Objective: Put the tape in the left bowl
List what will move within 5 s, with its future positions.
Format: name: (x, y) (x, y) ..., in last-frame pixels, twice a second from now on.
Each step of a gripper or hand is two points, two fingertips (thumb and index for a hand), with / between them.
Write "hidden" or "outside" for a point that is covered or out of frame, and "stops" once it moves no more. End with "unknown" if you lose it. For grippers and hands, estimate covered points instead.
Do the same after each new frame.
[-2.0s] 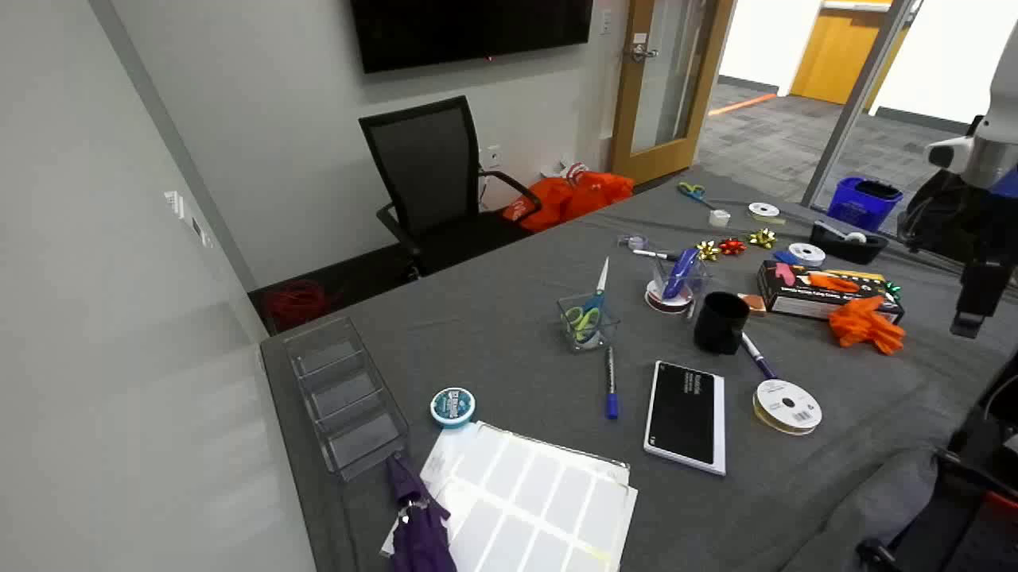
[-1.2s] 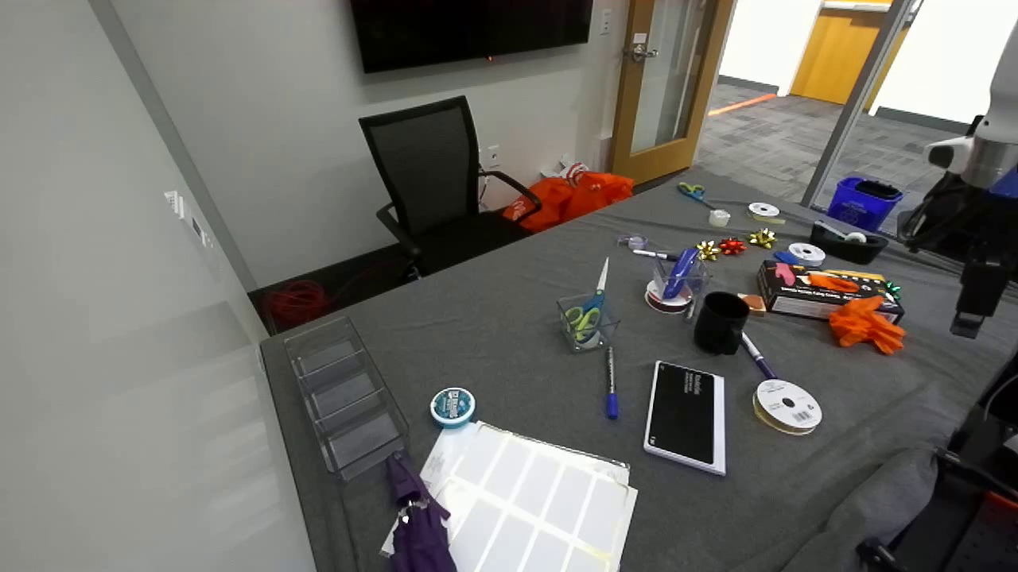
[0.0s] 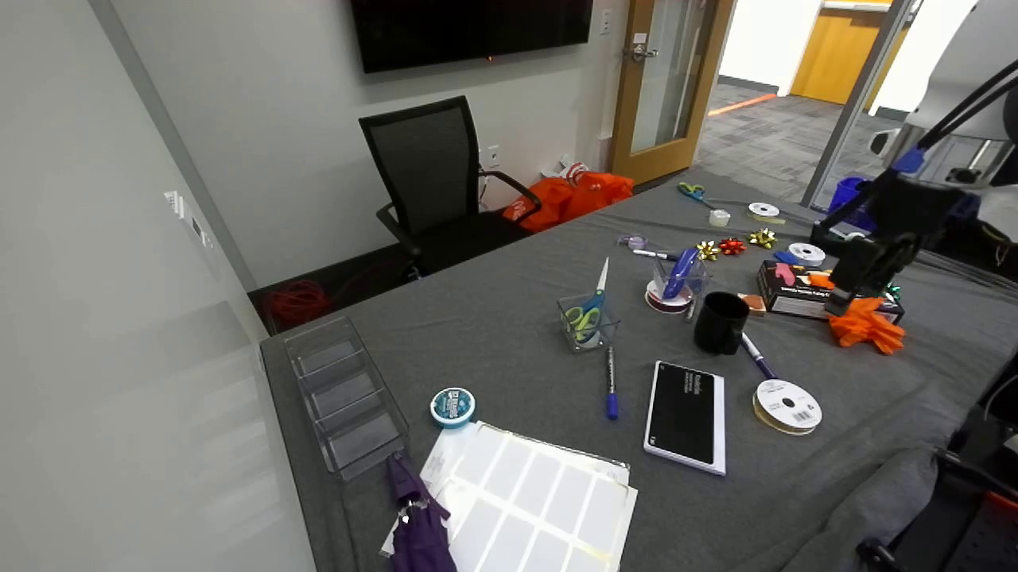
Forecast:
gripper: (867, 290)/(835, 308) (851, 302)/(820, 319) (851, 315)/(831, 326) (844, 319)/(829, 326) (841, 320)/(825, 325) (831, 342)/(815, 338) (823, 365)/(807, 361) (821, 392)/(806, 388) (810, 398)/(796, 393) stops

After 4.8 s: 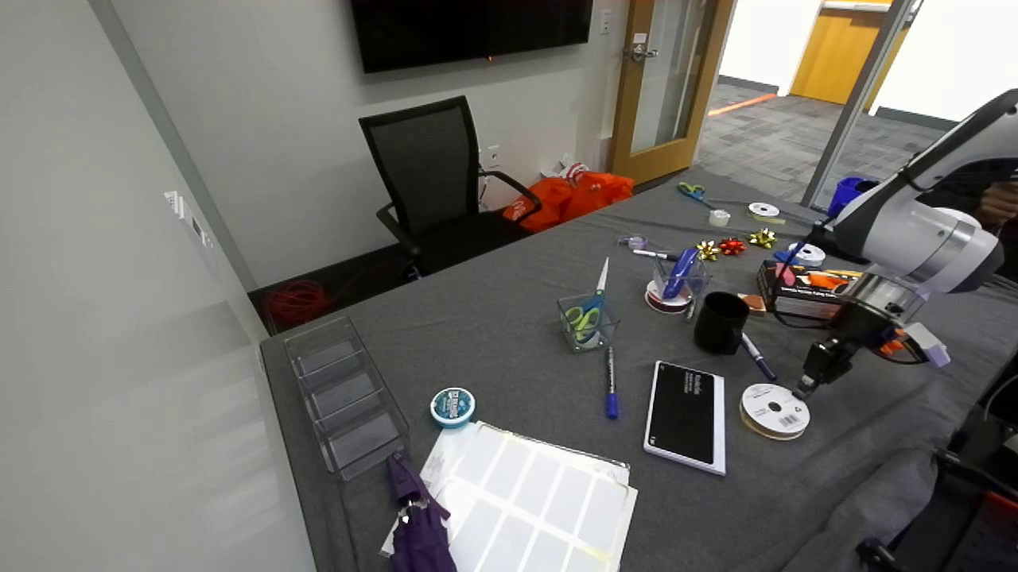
human hand: (1007, 184)/(986, 197) (1008, 162)/(988, 175) (1010, 140)/(989, 153) (1006, 150)/(987, 162) (1005, 160)/(986, 170) (1004, 175)/(985, 185) (990, 186)/(970, 197) (981, 193)/(960, 205) (979, 190)/(958, 205) (984, 183)/(964, 198) (993, 175)/(972, 188)
gripper: (802, 397)/(802, 397) (802, 397)/(802, 396) (800, 377)/(800, 377) (798, 363)/(798, 363) (806, 365)/(799, 364) (819, 384)/(805, 385) (810, 393)/(790, 393) (806, 401)/(784, 400) (788, 408)/(775, 407) stops

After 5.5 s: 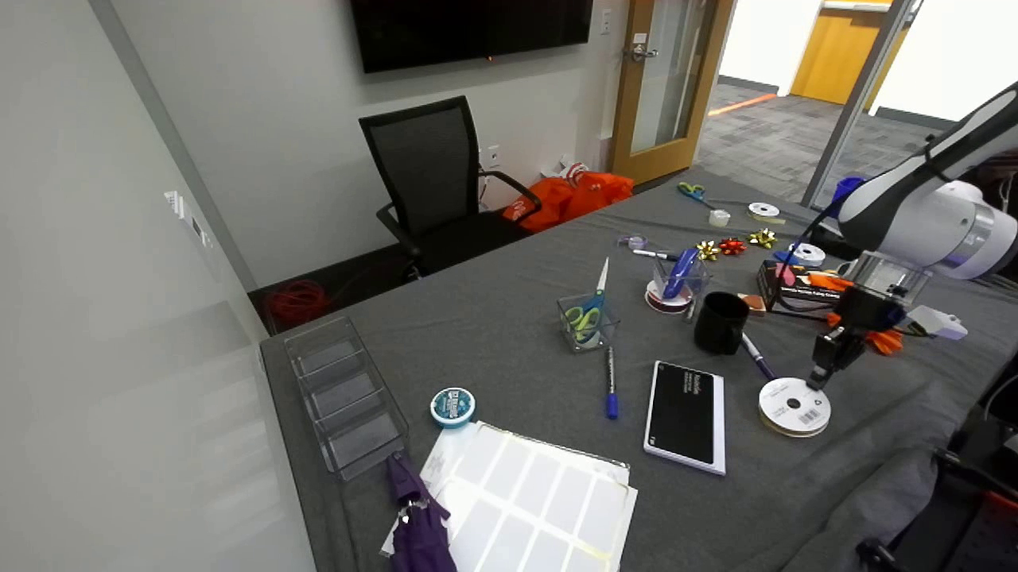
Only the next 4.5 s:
white spool of gold ribbon tape: (794, 407) (782, 381) (757, 348) (712, 304) (666, 261) (644, 282) (621, 295) (597, 289) (595, 302) (593, 305)
human hand: (1002, 167)/(981, 178) outside outside outside outside outside (868, 153)/(852, 164) (850, 158)/(831, 168) (846, 164)/(829, 170) (873, 146)/(861, 148)
gripper: (816, 386)/(815, 386) (816, 357)/(815, 357) (793, 333)/(793, 333) (760, 295)/(760, 294) (702, 248)/(701, 247) (665, 263)/(664, 263) (646, 286)/(646, 286) (624, 281)/(624, 281) (622, 297)/(621, 296) (631, 303)/(611, 290)

